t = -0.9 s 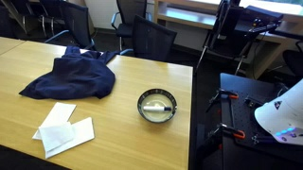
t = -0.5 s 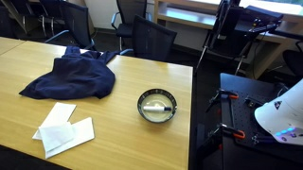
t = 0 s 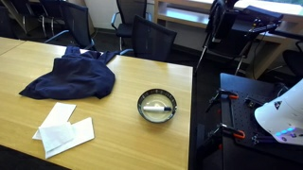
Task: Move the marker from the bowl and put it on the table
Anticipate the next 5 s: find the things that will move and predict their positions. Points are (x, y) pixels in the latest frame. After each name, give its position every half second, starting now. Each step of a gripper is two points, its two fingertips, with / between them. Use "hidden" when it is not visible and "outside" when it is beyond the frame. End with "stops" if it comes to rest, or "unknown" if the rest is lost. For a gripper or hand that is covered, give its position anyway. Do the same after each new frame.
white marker with black cap: (157, 109) (157, 109) (157, 109) (157, 109) (157, 109) (155, 106) (152, 86) (162, 68) (162, 71) (158, 75) (156, 68)
gripper: (206, 33)/(209, 48) (171, 68)/(175, 84) (159, 88)/(162, 103) (154, 99)/(157, 112) (154, 107)/(156, 115) (153, 107)/(153, 110) (149, 87)/(149, 90) (159, 68)/(160, 70) (160, 72)/(160, 74) (156, 64)/(157, 72) (163, 54)/(166, 64)

